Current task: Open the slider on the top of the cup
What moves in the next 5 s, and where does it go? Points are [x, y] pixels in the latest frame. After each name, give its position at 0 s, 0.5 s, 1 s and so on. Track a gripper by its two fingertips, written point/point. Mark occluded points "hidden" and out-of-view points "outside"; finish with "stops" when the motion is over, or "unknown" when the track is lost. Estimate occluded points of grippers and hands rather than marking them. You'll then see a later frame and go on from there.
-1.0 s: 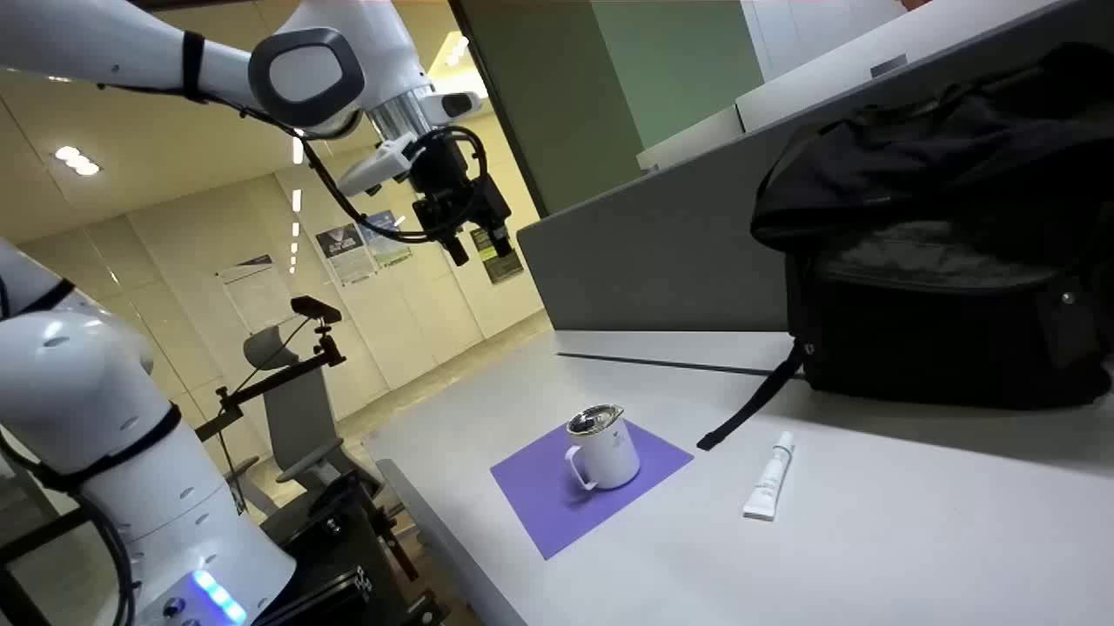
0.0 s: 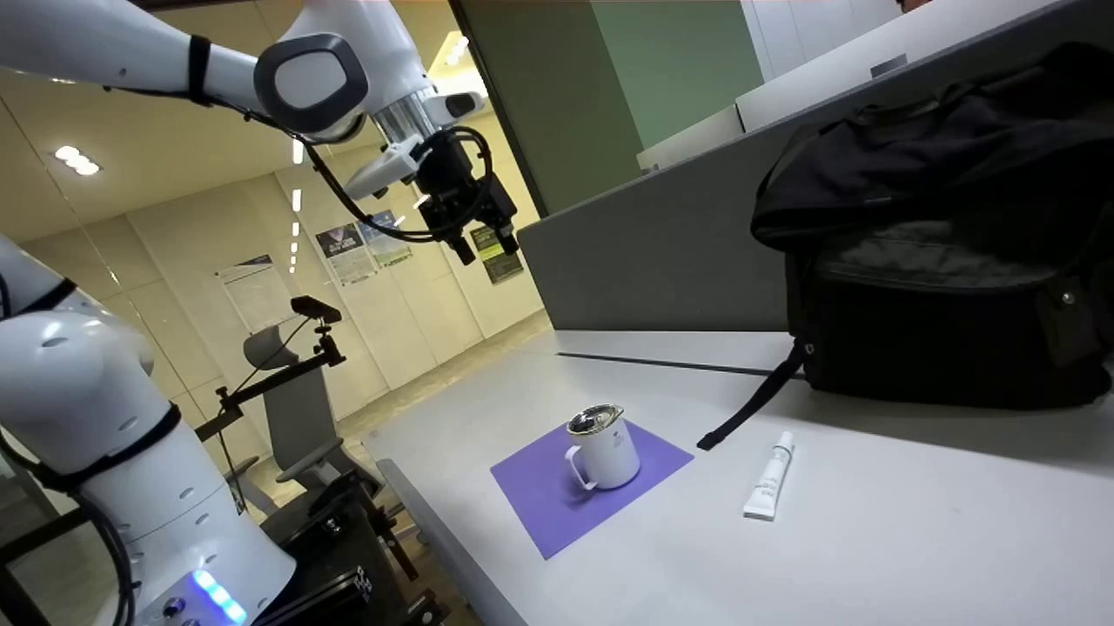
gripper: [513, 252]/[473, 262] [553, 308]/[530, 312] [549, 359]/[547, 359] [549, 364]/[549, 364] [551, 363]/[551, 363] [574, 375]/[573, 375] [580, 398]/[580, 398] [583, 401]/[582, 401] [584, 410]/[583, 410] [583, 416]/[583, 416] [585, 422]/[585, 422]

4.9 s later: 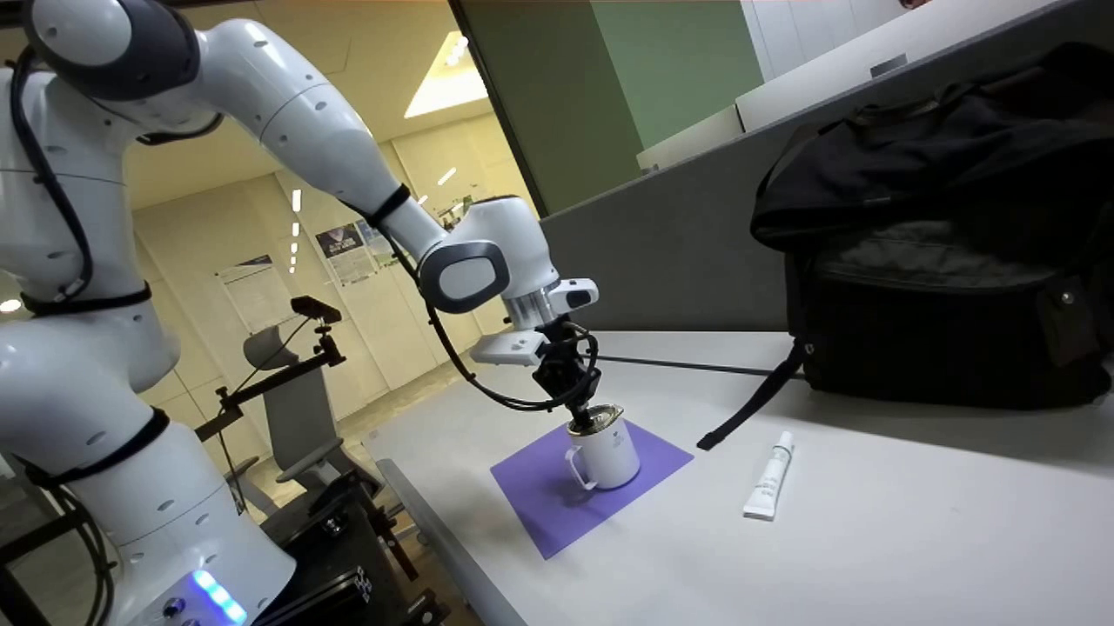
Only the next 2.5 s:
gripper: [585, 422]/[585, 422] [589, 422]/[589, 422] [597, 417]/[597, 417] [589, 370]/[588, 370] [551, 319]/[541, 322] [565, 313]/[532, 328]

